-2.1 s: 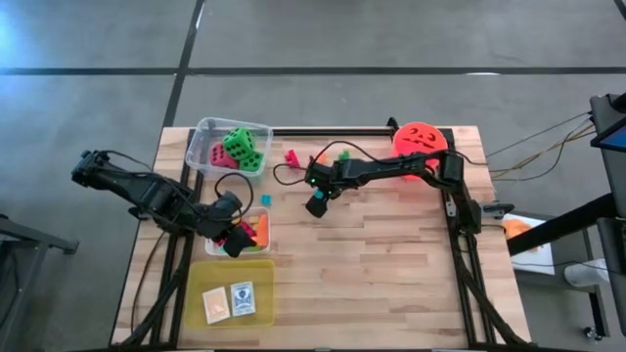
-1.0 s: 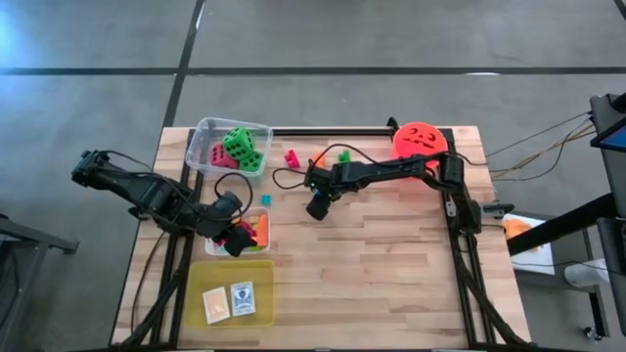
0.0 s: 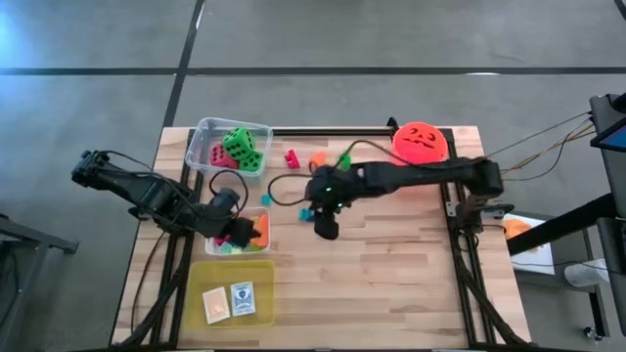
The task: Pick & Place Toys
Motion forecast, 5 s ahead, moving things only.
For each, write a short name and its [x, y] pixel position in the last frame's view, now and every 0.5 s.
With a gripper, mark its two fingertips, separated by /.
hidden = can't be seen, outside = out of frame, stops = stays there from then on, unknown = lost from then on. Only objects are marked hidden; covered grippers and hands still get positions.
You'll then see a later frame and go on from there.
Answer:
teal toy block: [306, 214] [300, 208] [294, 202] [294, 202] [296, 203] [296, 202] [294, 204] hidden hidden hidden hidden
robot's left gripper: [249, 231]/[260, 235] [277, 213]/[285, 211] [284, 205]/[290, 204] [292, 209]/[300, 206] [296, 207]/[301, 204] [299, 207]/[301, 206] [299, 208]/[301, 207] [279, 211]/[282, 211] [230, 222]/[235, 223] [226, 228]/[231, 229] [226, 231]/[231, 232]
robot's right gripper: [309, 223]/[310, 214] [302, 212]/[302, 202] [297, 210]/[299, 201] [298, 211]/[299, 201] [300, 212]/[301, 202] [300, 211]/[301, 201] [299, 219]/[300, 202] [299, 225]/[303, 200] [302, 223]/[307, 198] stops

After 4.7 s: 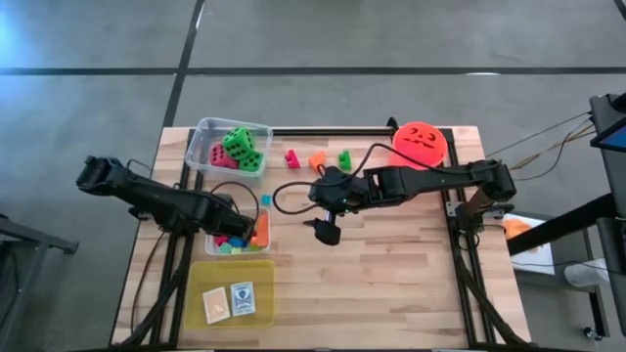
robot's left gripper: [226, 230]/[231, 230] [226, 231]/[230, 232] [226, 233]/[233, 234] [221, 238]/[237, 239] [222, 240]/[239, 242] [222, 237]/[238, 241] [234, 229]/[248, 236] stops
robot's right gripper: [305, 223]/[310, 198] [305, 223]/[310, 198] [305, 223]/[310, 198] [305, 223]/[310, 198] [305, 222]/[311, 198] [313, 194]/[324, 175] [328, 161]/[344, 151] [332, 168]/[342, 162] [337, 159]/[345, 153] [338, 159]/[345, 153] [340, 168]/[353, 158]

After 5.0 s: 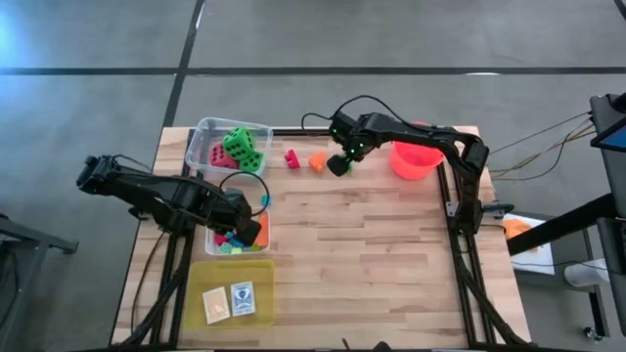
green toy block: [345, 161] [345, 161] [345, 161] hidden hidden hidden [334, 179] [328, 181] [320, 191] [311, 198] [307, 201]
robot's left gripper: [234, 229]/[249, 236] [236, 231]/[251, 237] [237, 233]/[252, 239] [238, 235]/[253, 240] [239, 235]/[253, 241] [239, 235]/[253, 241] [249, 218]/[262, 226] [284, 190]/[293, 208] [302, 189]/[305, 208] [303, 188]/[307, 211] [307, 188]/[311, 223]
robot's right gripper: [340, 168]/[353, 158] [332, 168]/[349, 158] [334, 165]/[352, 158] [335, 169]/[347, 165] [341, 168]/[343, 167] [341, 172]/[342, 172] [335, 182]/[335, 182] [326, 187]/[326, 187] [319, 202]/[319, 202] [316, 204]/[316, 204] [309, 205]/[309, 205]

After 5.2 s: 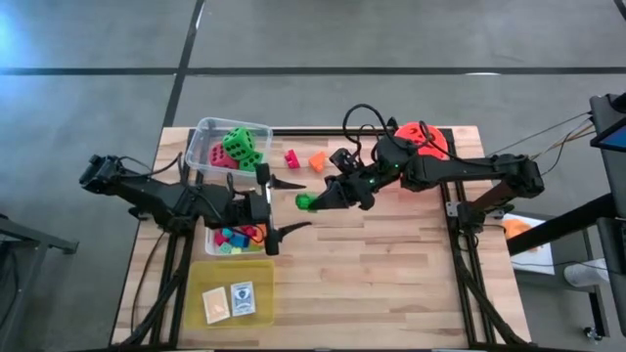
green toy block: [306, 201] [307, 205] [309, 211] [309, 213] [309, 215] [302, 215] [287, 218] hidden hidden hidden [233, 242]
robot's left gripper: [308, 188]/[312, 222] [310, 197]/[311, 217] [310, 206]/[311, 216] [310, 206]/[310, 215] [310, 211]/[310, 220] [302, 212]/[301, 220] [288, 214]/[289, 221] [248, 217]/[251, 222] [235, 228]/[239, 231] [237, 235]/[242, 237] [235, 234]/[239, 237]
robot's right gripper: [309, 206]/[309, 206] [310, 209]/[310, 209] [312, 212]/[311, 212] [313, 211]/[312, 211] [317, 217]/[310, 214] [314, 222]/[309, 219] [312, 224]/[310, 219] [312, 225]/[310, 219] [312, 225]/[309, 218] stops

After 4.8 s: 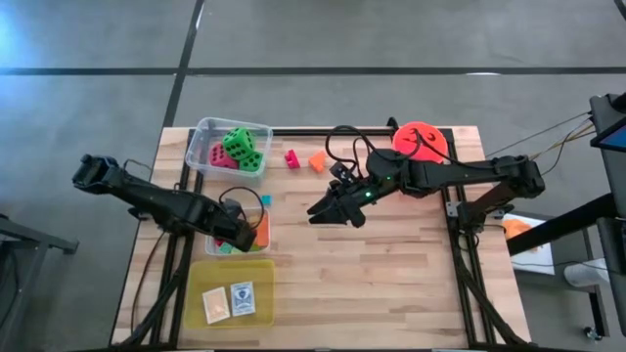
robot's left gripper: [235, 234]/[240, 237] [235, 234]/[239, 237] [232, 236]/[244, 242] [247, 224]/[256, 228] [263, 201]/[271, 203] [260, 183]/[269, 184] [255, 172]/[264, 173] [262, 183]/[271, 184] [261, 197]/[275, 197] [259, 199]/[273, 199] [263, 204]/[277, 206]

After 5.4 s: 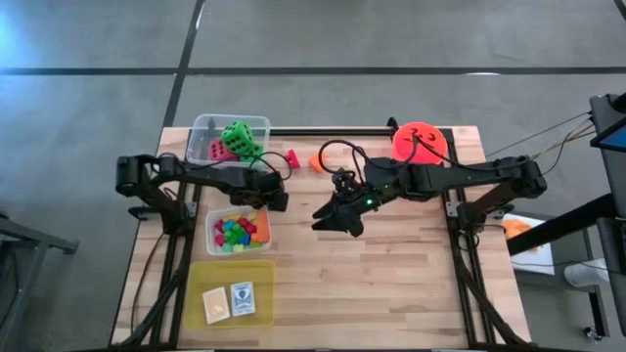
small teal cube: hidden hidden hidden hidden hidden hidden [272, 227] [261, 248] hidden hidden hidden
robot's left gripper: [261, 205]/[274, 206] [263, 204]/[273, 204] [264, 204]/[272, 204] [265, 204]/[271, 205] [270, 203]/[276, 204] [275, 196]/[281, 198] [275, 208]/[279, 211] [254, 252]/[257, 257] [232, 234]/[238, 238] [232, 234]/[240, 235] [243, 232]/[250, 235]

